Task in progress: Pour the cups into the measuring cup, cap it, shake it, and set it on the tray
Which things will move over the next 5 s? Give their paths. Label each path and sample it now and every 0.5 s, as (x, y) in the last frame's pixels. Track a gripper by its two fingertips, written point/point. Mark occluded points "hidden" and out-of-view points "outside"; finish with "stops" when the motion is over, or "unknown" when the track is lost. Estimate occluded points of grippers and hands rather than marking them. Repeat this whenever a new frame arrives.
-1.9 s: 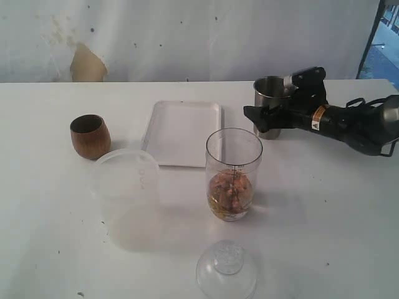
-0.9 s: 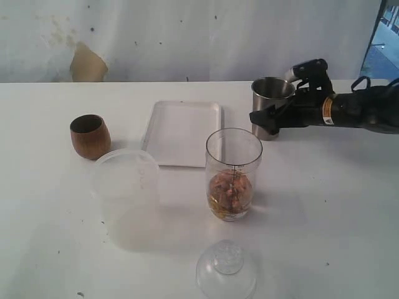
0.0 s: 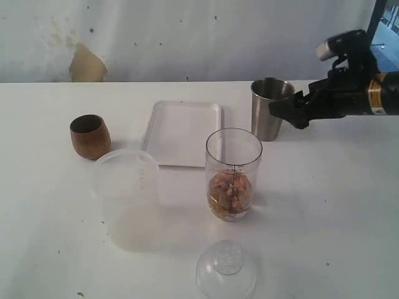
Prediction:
robot's right gripper: (273, 95)/(311, 77) (263, 40)/(296, 51) (255, 50)/(275, 56) (274, 24)/(276, 23) outside outside (342, 150)/(342, 150) (261, 228)/(276, 206) (223, 238)/(244, 205) (221, 248)/(249, 211) (216, 254)/(244, 216)

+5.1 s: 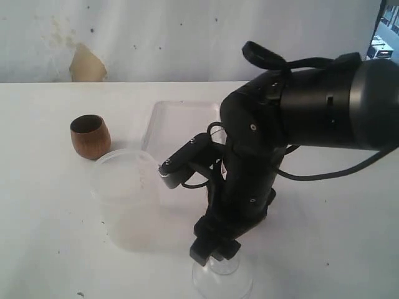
clear dome lid: (223, 271) (221, 274) (220, 277) (221, 263) (231, 180) (234, 125) (236, 129) (240, 133) (244, 137) (248, 142) (250, 141)
robot's right gripper: (216, 254)/(244, 216) (199, 270)/(233, 231) (205, 285)/(237, 248) (219, 282)/(239, 254) (227, 167)/(252, 140) (229, 103)/(256, 84) (238, 105)/(263, 93) (232, 82)/(259, 70) (257, 88)/(286, 76) (249, 115)/(277, 104) (251, 124)/(278, 112)

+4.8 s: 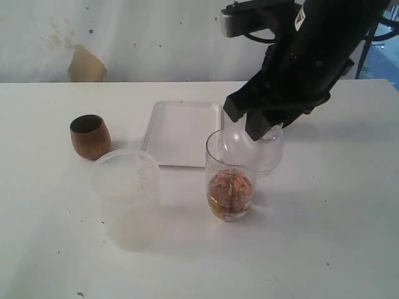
clear dome lid: (252, 145) (245, 135) (243, 140) (238, 130) (236, 130) (234, 132) (236, 134) (241, 134) (240, 138) (239, 134) (237, 135)
robot's right gripper: (253, 118)/(281, 106) (246, 110)/(274, 98) (242, 118)/(268, 106) (236, 105)/(262, 94) (232, 104)/(258, 93) (231, 96)/(259, 85) (233, 102)/(261, 92) (241, 107)/(268, 96) (239, 112)/(266, 100) (236, 111)/(262, 100) (233, 113)/(259, 102)

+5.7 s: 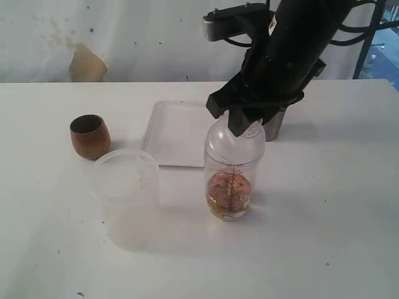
clear dome lid: (235, 138) (235, 137) (235, 137) (235, 137) (235, 137) (235, 137) (234, 137) (230, 134) stops
robot's right gripper: (233, 117)/(258, 105) (223, 119)/(258, 103) (227, 111)/(262, 93) (241, 81)/(263, 70) (246, 72)/(246, 72) (245, 98)/(245, 98) (239, 106)/(239, 106) (232, 105)/(232, 105) (230, 97)/(230, 97) (231, 81)/(231, 81) (230, 100)/(230, 100)

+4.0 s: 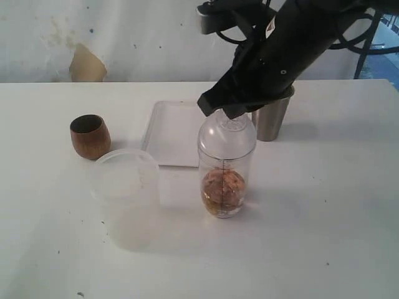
robot's right gripper: (230, 97)/(230, 97) (231, 81)/(231, 81) (230, 100)/(230, 100) (226, 94)/(226, 94) (228, 89)/(228, 89) (228, 90)/(228, 90) (232, 98)/(232, 98) (234, 52)/(242, 48) (237, 138)/(293, 109) (222, 89)/(288, 61) (229, 72)/(301, 43)

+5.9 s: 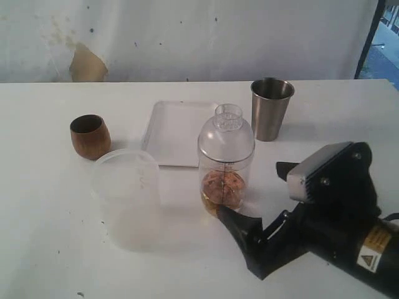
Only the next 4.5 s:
clear measuring shaker cup: (225, 171) (224, 171) (222, 169) (225, 166) (231, 163) (232, 161) (232, 154) (229, 141) (234, 130) (228, 136)
clear dome lid: (227, 135) (226, 134) (223, 132) (226, 128) (233, 126) (236, 124) (237, 115) (231, 98) (235, 85) (227, 90)
robot's right gripper: (224, 199)/(282, 156) (209, 197)/(265, 166) (195, 175)/(249, 151) (203, 153)/(258, 137) (202, 152)/(257, 137) (203, 148)/(249, 136) (205, 146)/(251, 136) (193, 117)/(241, 99) (197, 121)/(243, 102) (194, 127)/(239, 106)

